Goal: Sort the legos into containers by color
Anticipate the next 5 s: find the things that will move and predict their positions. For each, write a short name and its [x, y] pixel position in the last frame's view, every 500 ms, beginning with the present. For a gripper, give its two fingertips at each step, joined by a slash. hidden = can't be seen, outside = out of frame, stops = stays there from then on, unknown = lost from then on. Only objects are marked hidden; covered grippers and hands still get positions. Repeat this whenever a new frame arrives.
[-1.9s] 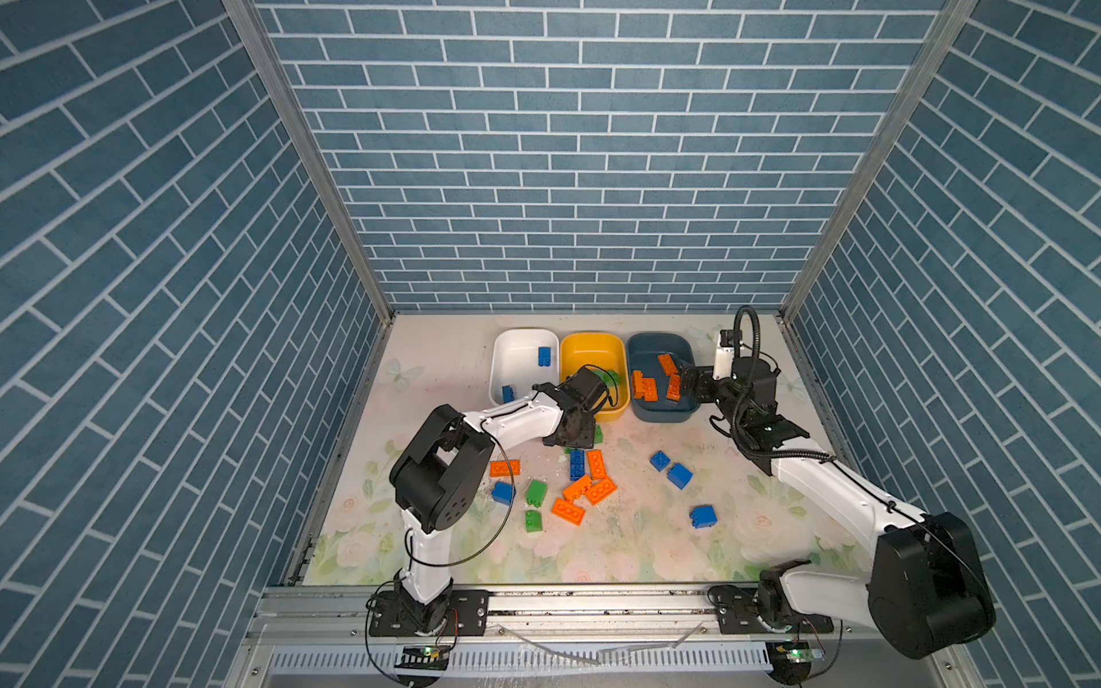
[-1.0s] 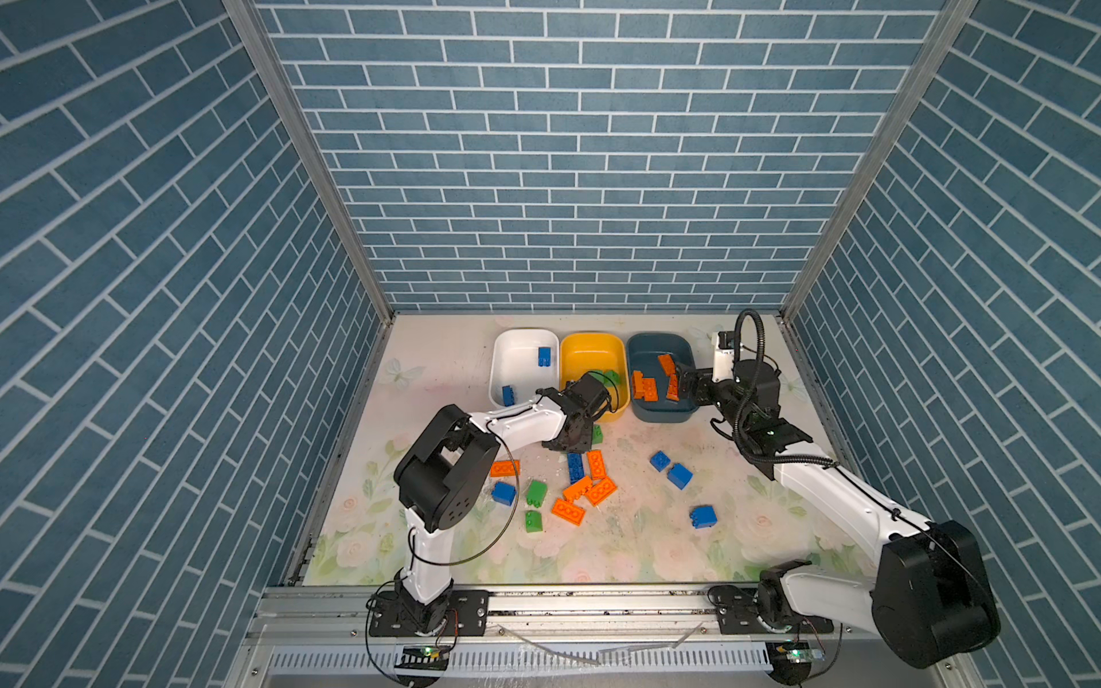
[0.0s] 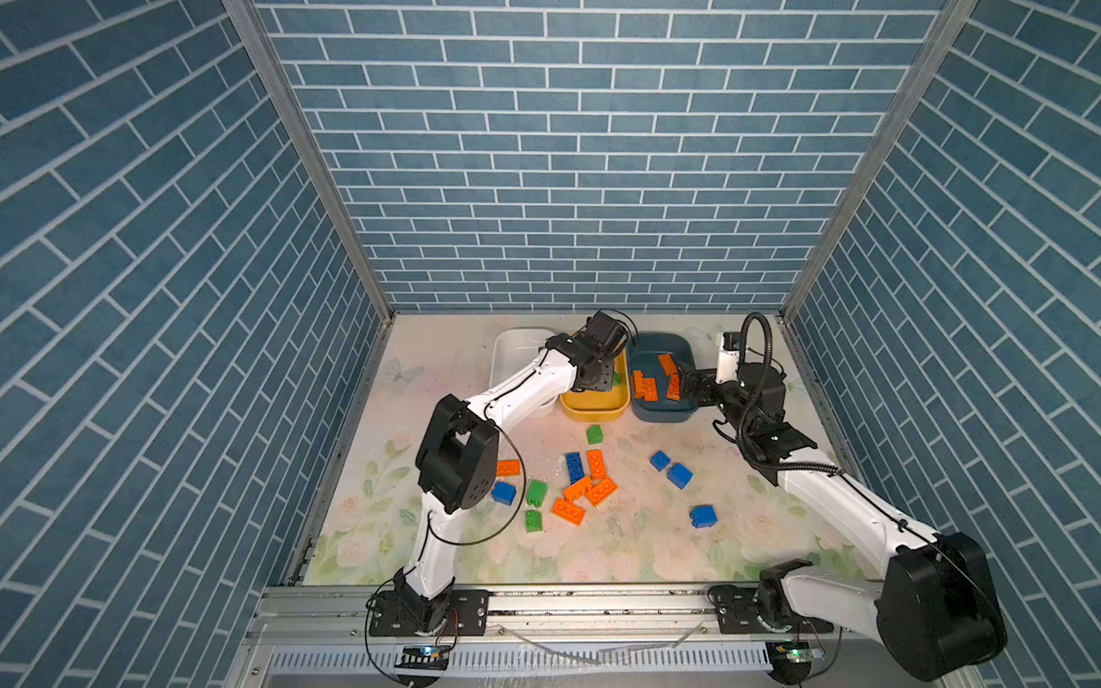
long blue lego: [575, 466] [575, 466] [575, 466] [575, 466] [574, 466] [569, 469] [552, 452] [532, 403] [524, 369] [522, 371] [525, 380]
robot's left gripper: [584, 376]/[598, 378] [574, 369]/[607, 374] [549, 447]/[592, 448] [559, 468]/[587, 467] [565, 470]/[583, 468] [565, 468]/[579, 467] [552, 458]/[566, 457] [518, 394]/[532, 392] [514, 364]/[527, 362] [509, 361]/[535, 357] [502, 360]/[537, 352]
robot's right gripper: [679, 363]/[722, 361] [681, 369]/[723, 366] [678, 376]/[719, 374] [676, 374]/[717, 372] [673, 375]/[713, 372] [665, 374]/[702, 371] [661, 374]/[697, 369] [654, 383]/[689, 374] [629, 407]/[660, 392] [596, 437]/[627, 417] [584, 467]/[617, 450]

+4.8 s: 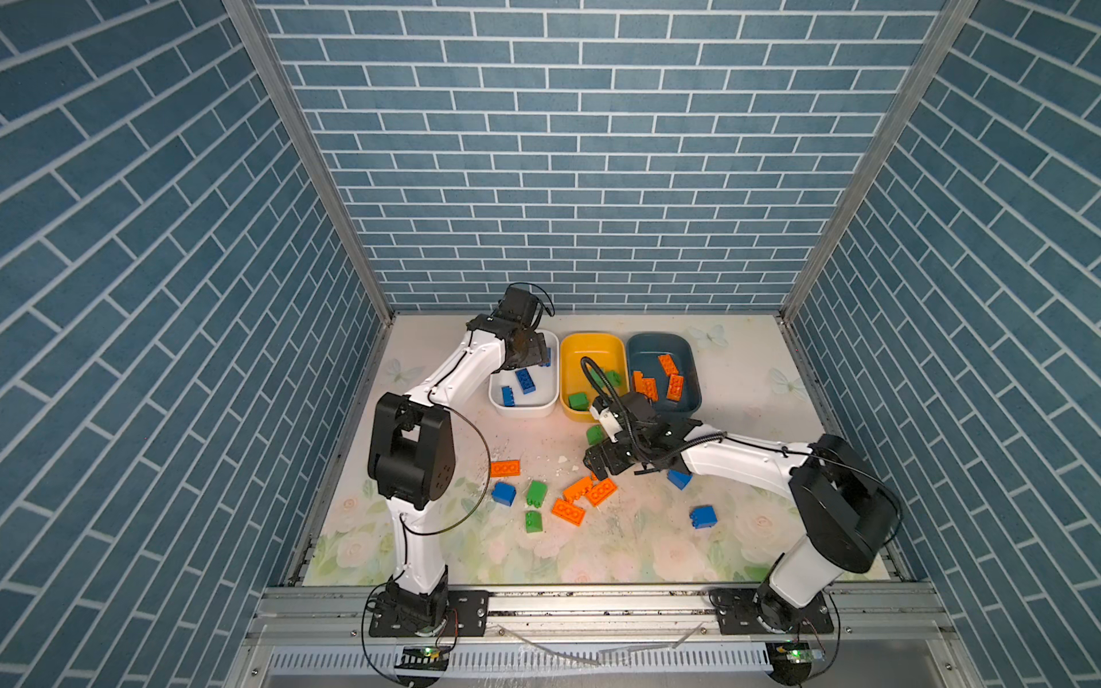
long orange lego: [595, 464] hidden hidden hidden hidden hidden [662, 374] stops
robot's left gripper: [503, 361]/[538, 354] [498, 371]/[534, 363] [498, 371]/[534, 362] [497, 380]/[536, 371] [503, 386]/[543, 378] [499, 416]/[541, 409] [509, 426]/[550, 420] [520, 430]/[560, 425] [564, 434]/[601, 431] [581, 435]/[606, 434] [582, 439]/[594, 439]
robot's right gripper: [586, 461]/[618, 442] [588, 470]/[614, 458] [594, 470]/[609, 462] [613, 444]/[625, 437] [663, 403]/[676, 400] [656, 377]/[680, 374] [658, 373]/[699, 372] [642, 399]/[680, 400] [654, 400]/[693, 403] stops

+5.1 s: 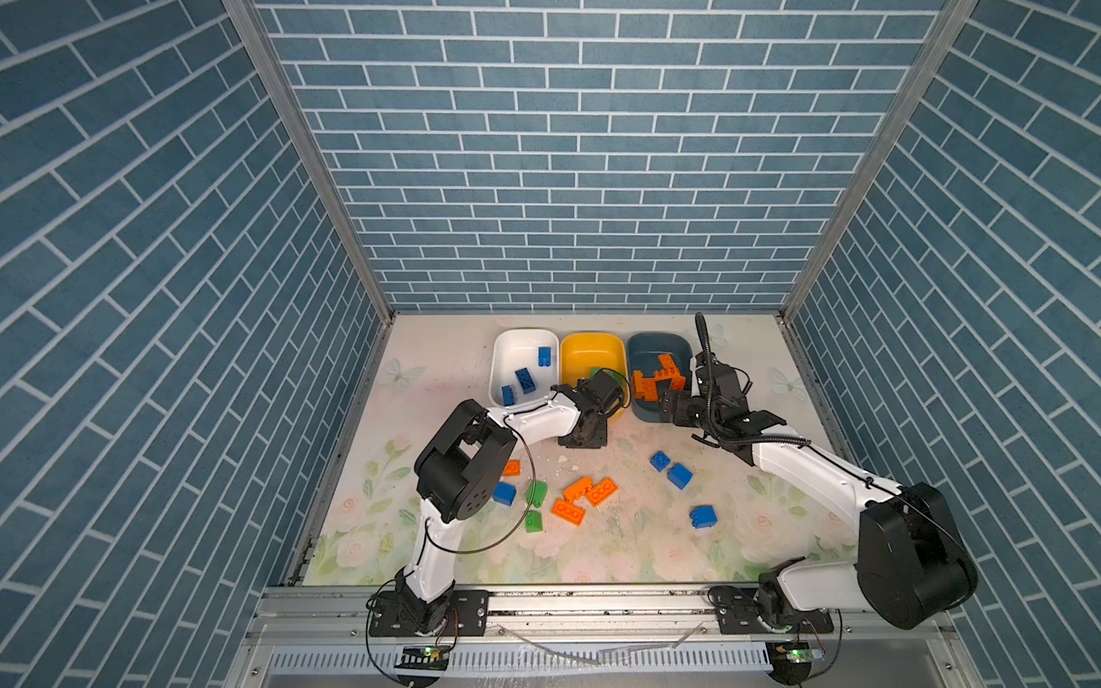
long orange lego: [600, 490] [600, 490] [600, 490] [600, 490] [600, 490] [602, 492] [605, 493] [618, 454] [633, 410] [649, 386] [659, 372]
robot's left gripper: [580, 441]/[593, 441] [568, 436]/[581, 436] [592, 393]/[605, 393] [571, 375]/[602, 373] [527, 377]/[567, 368] [495, 387]/[535, 373] [494, 390]/[534, 375] [496, 391]/[535, 376] [498, 399]/[537, 384] [490, 424]/[530, 409] [480, 472]/[520, 457]
robot's right gripper: [660, 399]/[700, 403] [654, 401]/[693, 403] [619, 440]/[650, 421] [605, 469]/[624, 435] [607, 514]/[608, 473] [604, 516]/[596, 481] [606, 507]/[600, 490] [607, 489]/[604, 474] [628, 410]/[636, 400] [654, 369]/[666, 366] [644, 363]/[680, 360]

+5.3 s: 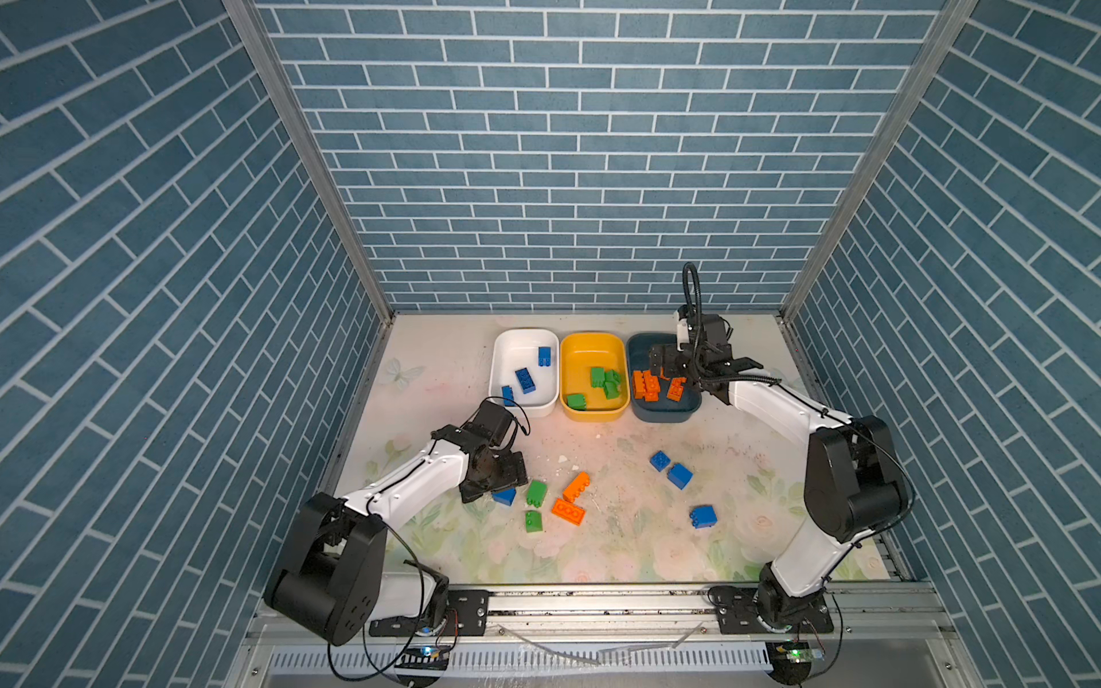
blue square lego: [502, 492] [502, 492] hidden hidden hidden [542, 372] stops
long orange lego: [576, 487] [576, 487] [576, 487] [576, 487] [576, 487] [576, 487] [576, 487] [577, 489] [579, 493] [599, 470] [646, 410]
robot's left gripper: [484, 492]/[522, 480] [491, 499]/[519, 500] [495, 492]/[514, 493] [516, 422]/[535, 420] [527, 381]/[544, 378] [524, 371]/[554, 364] [500, 377]/[539, 366] [482, 394]/[522, 380] [482, 395]/[522, 380] [486, 396]/[525, 381] [492, 396]/[530, 381]
robot's right gripper: [649, 354]/[688, 353] [652, 358]/[691, 357] [657, 355]/[697, 355] [656, 365]/[694, 367] [654, 373]/[691, 372] [635, 390]/[670, 382] [588, 481]/[596, 440] [581, 511]/[575, 475] [586, 505]/[581, 486] [586, 492]/[584, 482] [638, 402]/[646, 396]

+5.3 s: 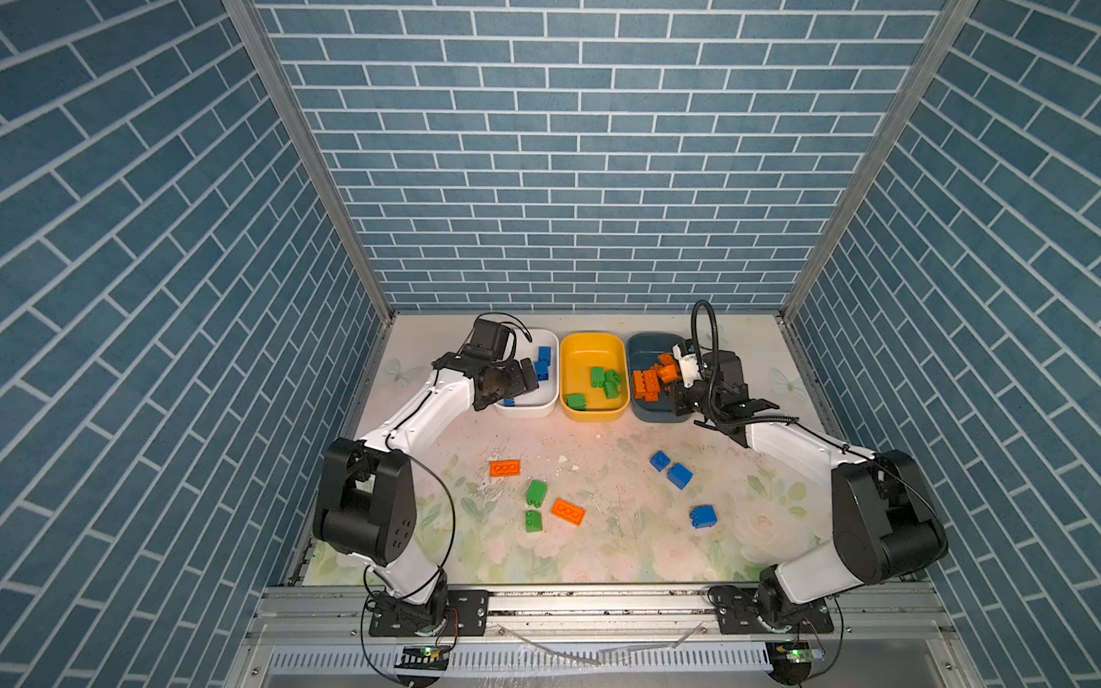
long orange lego: [674, 375] [669, 386] [663, 397] [664, 400] hidden [664, 401] stops
small blue lego: [659, 459] [659, 459] [659, 459] [659, 459] hidden hidden hidden hidden hidden hidden [533, 394]
robot's left gripper: [495, 395]/[533, 380] [493, 400]/[533, 387] [503, 399]/[544, 391] [581, 405]/[620, 420] [644, 444]/[667, 463] [654, 448]/[671, 466] [651, 456]/[661, 467] [626, 456]/[636, 465] [588, 409]/[601, 415] [521, 376]/[535, 375] [514, 369]/[540, 362]
robot's right gripper: [663, 387]/[672, 385] [656, 368]/[675, 366] [663, 362]/[704, 362] [708, 395]/[747, 409] [724, 397]/[761, 419] [728, 397]/[766, 419] [728, 394]/[765, 417] [708, 384]/[743, 402] [681, 389]/[715, 403] [665, 389]/[700, 400] [658, 394]/[692, 402]

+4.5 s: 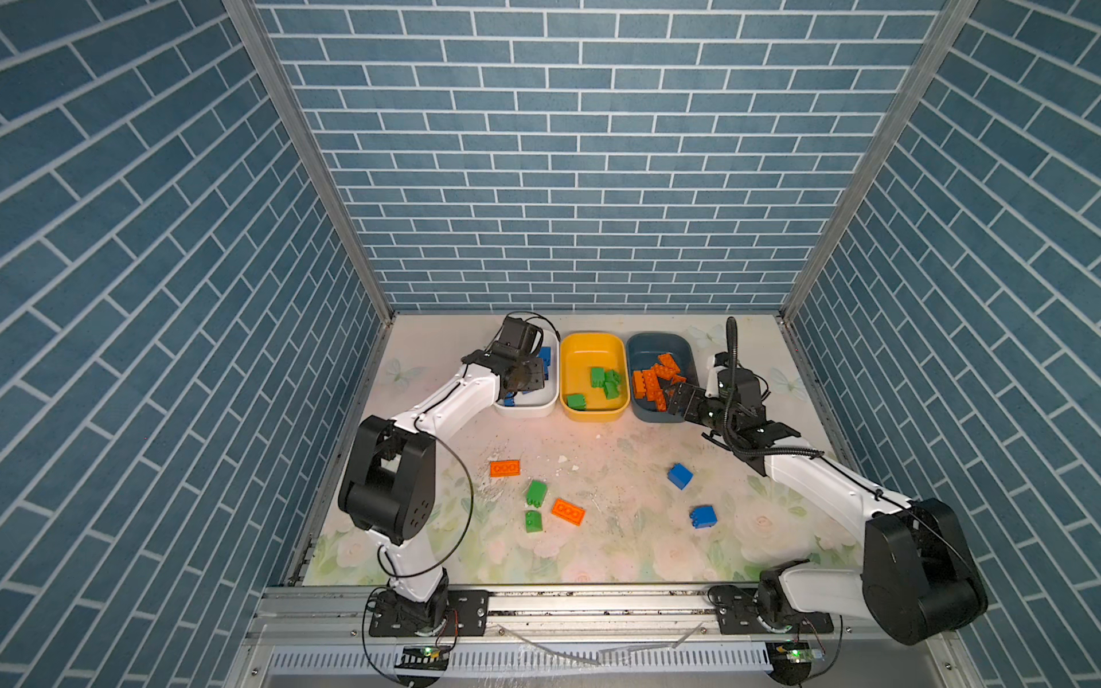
green rectangular lego: [535, 492] [535, 492] [535, 492] [535, 492] [535, 492] hidden hidden hidden hidden [585, 390] [585, 390]
robot's left gripper: [521, 376]/[535, 375] [514, 369]/[539, 362] [510, 384]/[549, 375] [518, 449]/[560, 454] [527, 488]/[552, 496] [535, 488]/[549, 492] [579, 408]/[592, 411] [578, 379]/[591, 380] [581, 369]/[595, 370] [578, 369]/[597, 370] [556, 373]/[575, 373]
robot's right gripper: [665, 389]/[700, 400] [658, 394]/[692, 402] [638, 405]/[674, 406] [608, 415]/[641, 404] [610, 417]/[644, 404] [613, 413]/[648, 400] [628, 406]/[667, 399] [629, 405]/[668, 397] [628, 408]/[667, 399] [624, 414]/[661, 404] [609, 431]/[642, 415]

